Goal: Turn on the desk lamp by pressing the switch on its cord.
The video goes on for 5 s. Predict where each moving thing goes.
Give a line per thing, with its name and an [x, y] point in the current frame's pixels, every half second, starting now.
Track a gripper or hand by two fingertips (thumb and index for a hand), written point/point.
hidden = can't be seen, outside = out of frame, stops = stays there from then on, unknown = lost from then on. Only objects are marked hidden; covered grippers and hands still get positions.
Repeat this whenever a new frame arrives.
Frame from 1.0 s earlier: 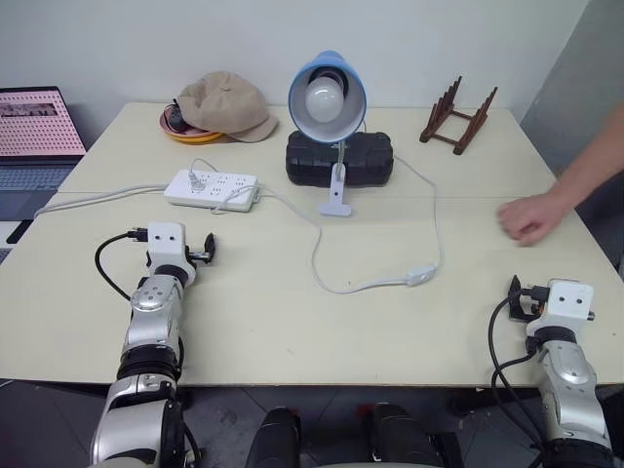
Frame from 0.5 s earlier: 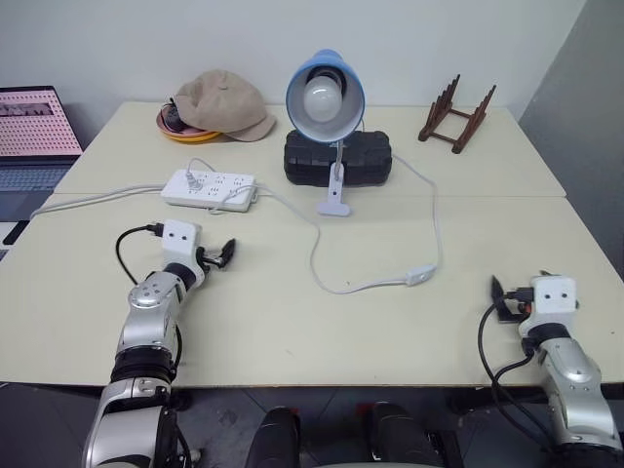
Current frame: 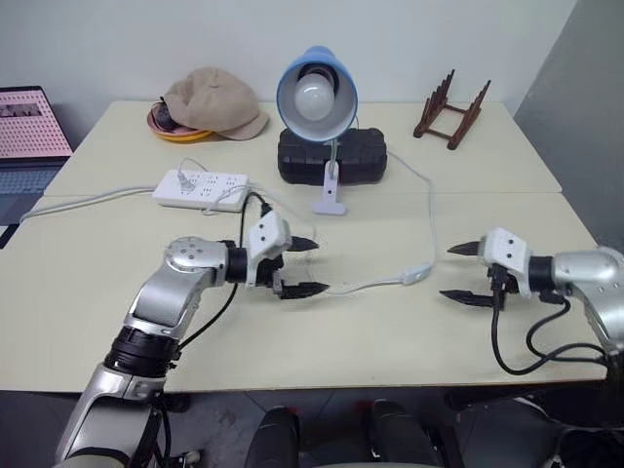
white inline cord switch: [418, 274] [418, 274] [418, 274] [411, 267] [399, 242] [391, 259] stops
left gripper: [320, 246]/[330, 287] [333, 256]/[341, 298] [334, 254]/[343, 295] [336, 251]/[345, 292] [348, 268]/[360, 284] [382, 259]/[391, 265] [387, 256]/[391, 258] [386, 257]/[390, 259] [392, 261]/[396, 263] [396, 259]/[400, 261] [395, 257]/[399, 259]
right gripper: [439, 292]/[447, 251] [436, 292]/[428, 254] [424, 288]/[418, 258] [415, 276]/[419, 262] [393, 263]/[398, 260] [386, 282]/[390, 278] stops
human hand: outside outside outside [610, 254]/[603, 250] outside outside outside outside [619, 259]/[612, 258] outside outside

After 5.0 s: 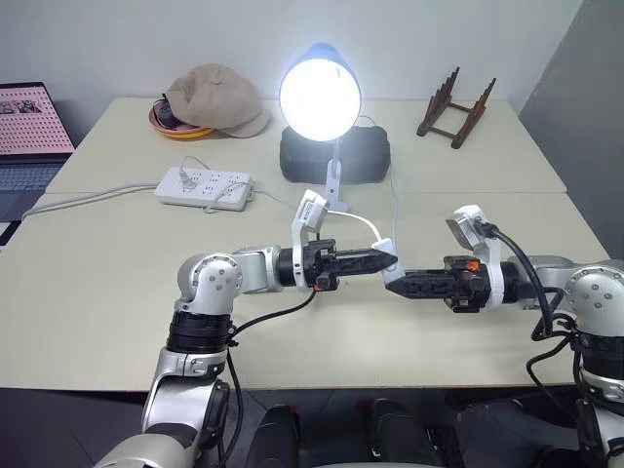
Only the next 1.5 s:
left gripper: [395, 257]/[399, 259] [388, 261]/[393, 264] [338, 239]/[351, 267] [321, 239]/[335, 275]
right gripper: [385, 286]/[389, 281] [386, 289]/[390, 284] [385, 267]/[392, 258] [389, 280]/[392, 256]

